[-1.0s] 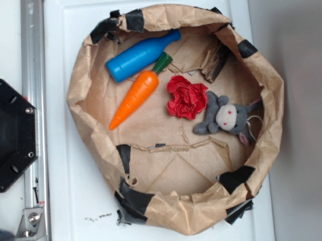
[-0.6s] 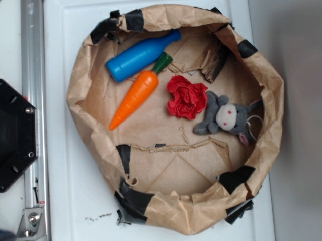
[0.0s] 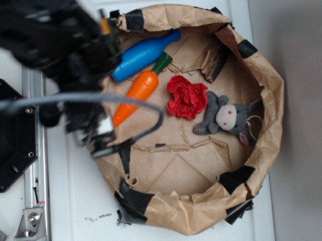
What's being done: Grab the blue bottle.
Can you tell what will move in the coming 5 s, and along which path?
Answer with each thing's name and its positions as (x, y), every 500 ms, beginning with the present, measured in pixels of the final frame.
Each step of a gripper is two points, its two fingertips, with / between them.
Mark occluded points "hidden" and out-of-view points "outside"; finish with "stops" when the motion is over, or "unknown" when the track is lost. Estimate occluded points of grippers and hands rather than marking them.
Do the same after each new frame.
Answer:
blue bottle: (141, 56) (141, 56) (141, 56) (144, 57) (148, 64) (150, 61) (153, 58) (156, 54) stops
orange toy carrot: (140, 92) (140, 92) (140, 92) (141, 93) (144, 96) (146, 97) (151, 97) (155, 96) (141, 107) stops
red crumpled paper: (187, 97) (187, 97) (187, 97) (183, 99) (165, 105) (165, 115) (168, 117) (170, 118) (169, 117) stops
gray plush donkey: (227, 117) (227, 117) (227, 117) (226, 117) (218, 114) (218, 114) (216, 114) stops
black robot gripper: (78, 127)/(103, 118) (96, 119)/(120, 110) (152, 111)/(174, 97) (179, 95)/(199, 80) (163, 70)/(184, 54) (163, 68)/(184, 52) (162, 64)/(183, 49) (162, 60)/(183, 45) (159, 60)/(179, 45) (160, 57)/(176, 44) (160, 55)/(173, 44)

